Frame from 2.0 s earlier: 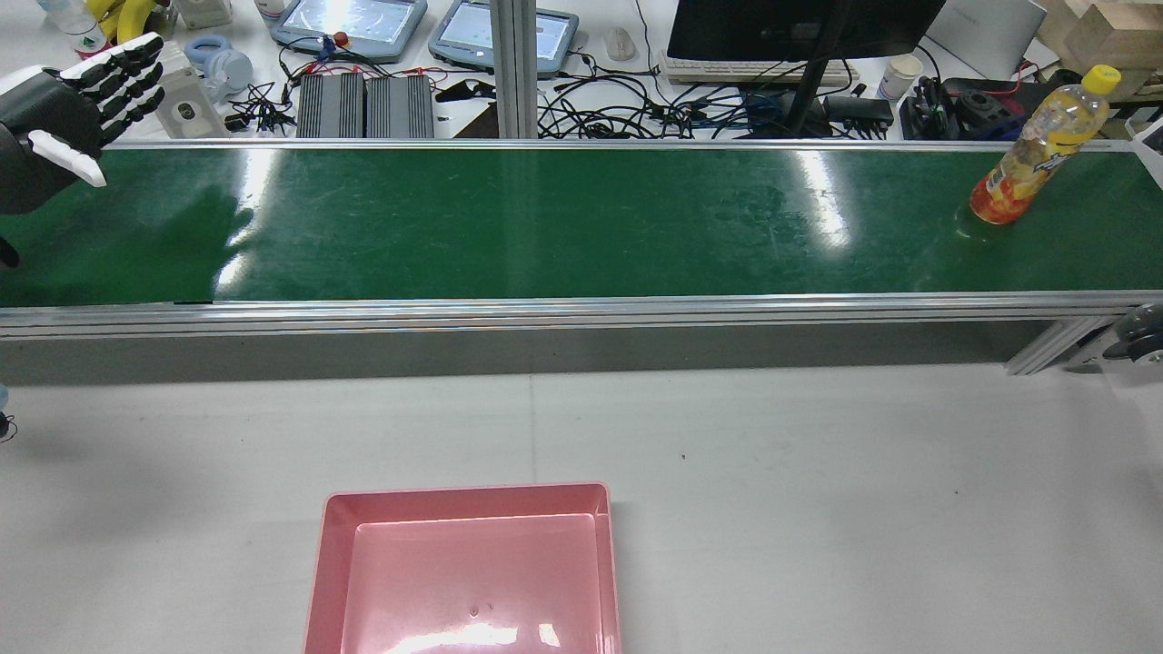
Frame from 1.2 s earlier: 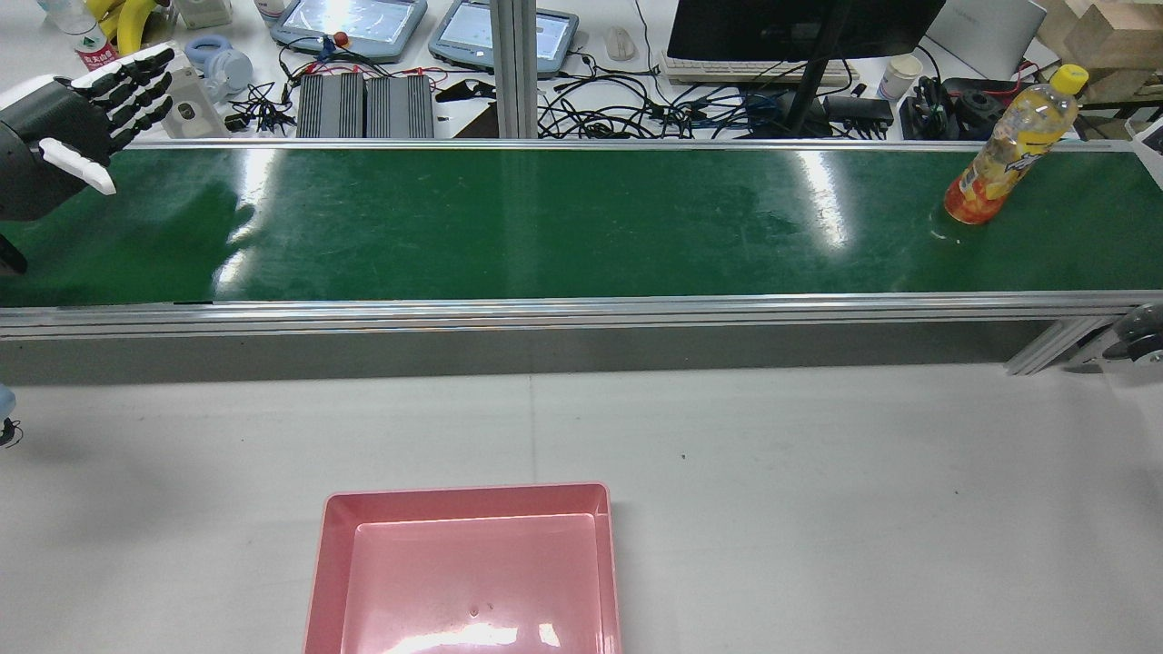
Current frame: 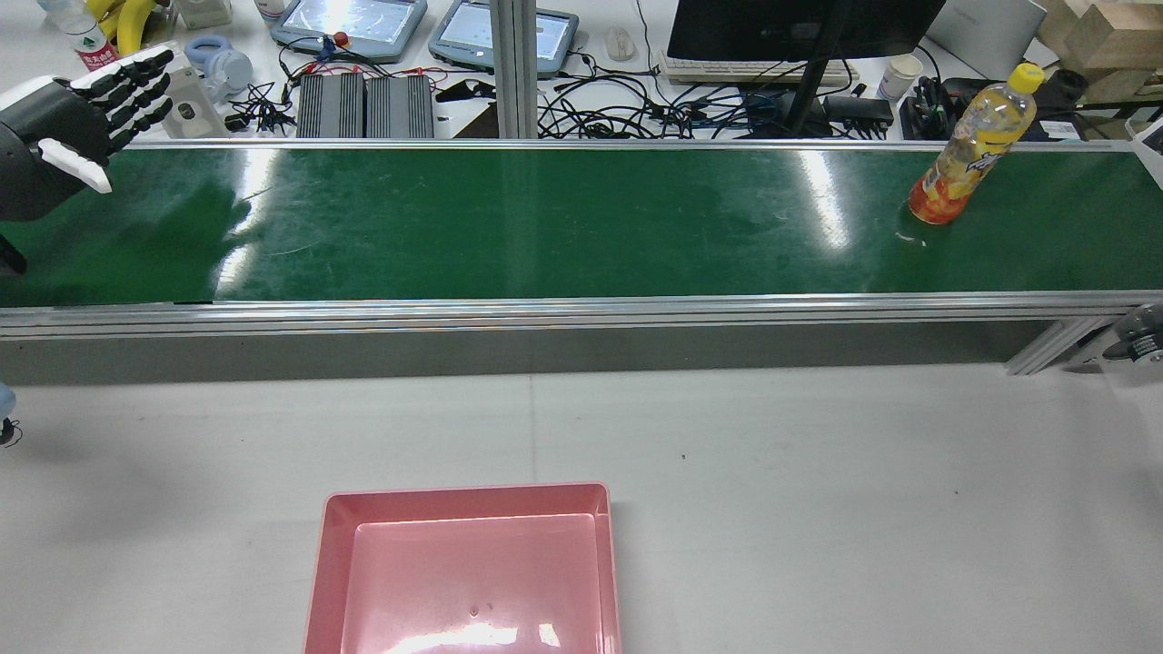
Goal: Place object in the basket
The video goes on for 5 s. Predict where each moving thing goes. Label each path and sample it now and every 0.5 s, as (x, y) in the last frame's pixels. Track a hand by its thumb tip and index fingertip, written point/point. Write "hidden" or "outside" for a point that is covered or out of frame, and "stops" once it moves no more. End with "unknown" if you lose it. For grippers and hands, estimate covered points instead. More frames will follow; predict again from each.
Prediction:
yellow-capped drink bottle: (974, 145) (956, 145) (939, 145) (921, 145) (903, 145) (885, 145) (868, 145) (850, 143) (832, 143) (814, 143) (797, 143)

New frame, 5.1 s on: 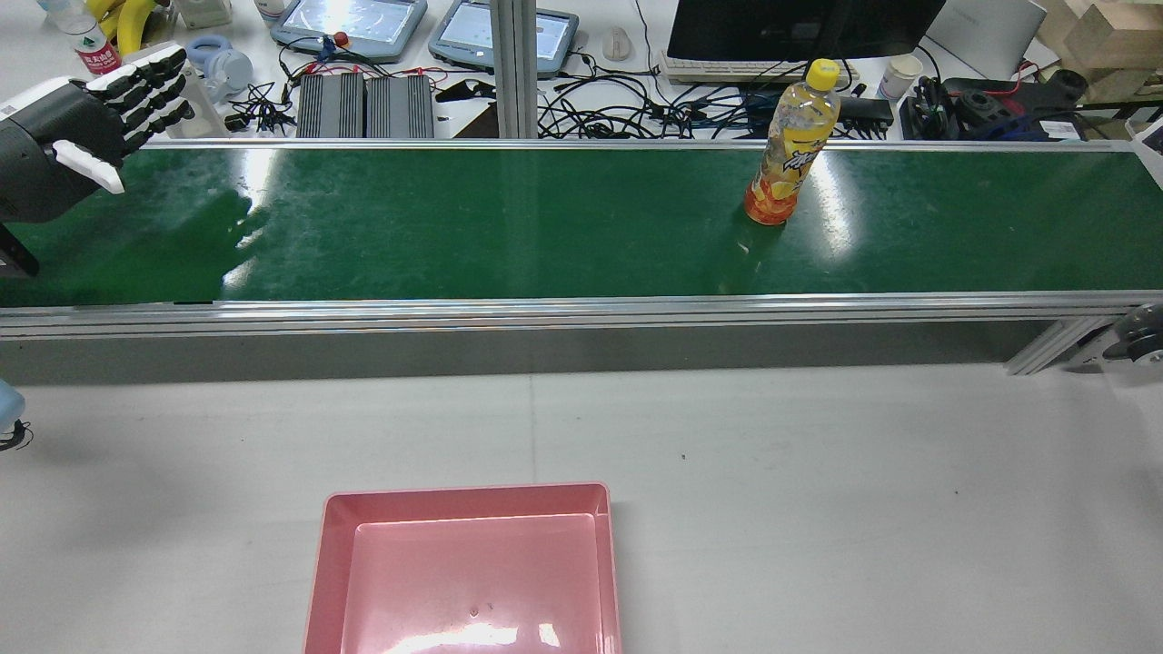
yellow-capped drink bottle: (792, 143) (774, 143) (756, 143) (737, 143) (718, 143) (699, 142) (680, 142) (661, 142) (642, 142) (623, 142) (604, 142)

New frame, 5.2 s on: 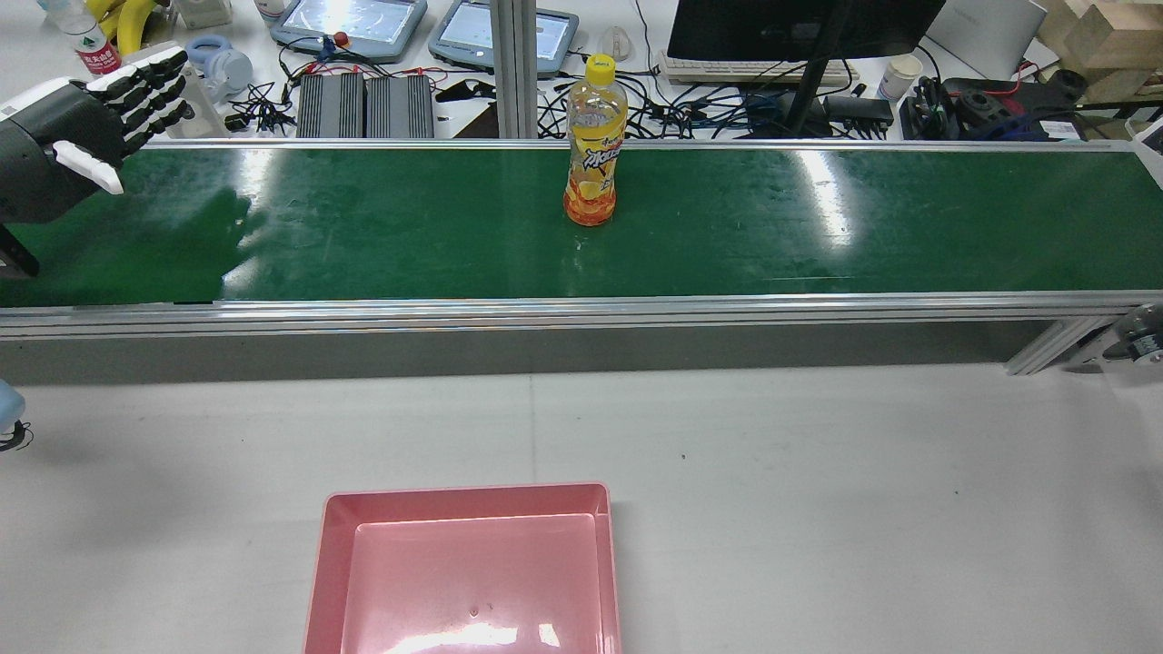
yellow-capped drink bottle: (594, 142) (575, 142) (555, 140) (536, 140) (515, 140) (495, 140) (474, 140) (453, 140) (433, 140) (410, 140) (390, 139)
left robot hand: (122, 191)/(184, 47) (122, 191)/(184, 47) (125, 192)/(185, 49) (136, 181)/(196, 37) (193, 177)/(243, 37) (250, 181)/(282, 41) (273, 167)/(298, 28) (294, 178)/(318, 39) (314, 188)/(338, 50) (335, 194)/(358, 55) (354, 186)/(371, 56)

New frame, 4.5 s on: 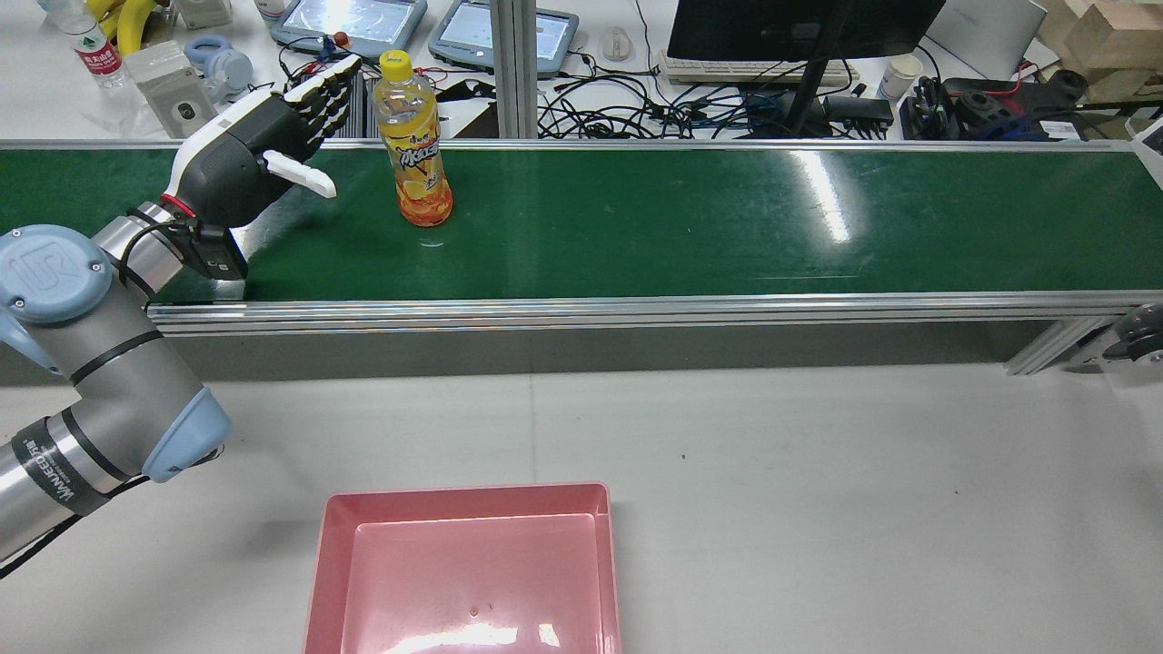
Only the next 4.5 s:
yellow-capped drink bottle: (411, 140) (391, 139) (370, 138) (355, 138) (354, 125) (384, 142) (420, 215) (452, 309) (445, 407) (411, 508)
left robot hand: (334, 194)/(358, 54) (353, 186)/(371, 56) (366, 180)/(384, 61) (390, 162)/(386, 86) (398, 136)/(395, 80) (424, 152)/(431, 91) (460, 230)/(473, 159) (493, 331)/(512, 251) (472, 424)/(529, 299) (411, 511)/(529, 313)

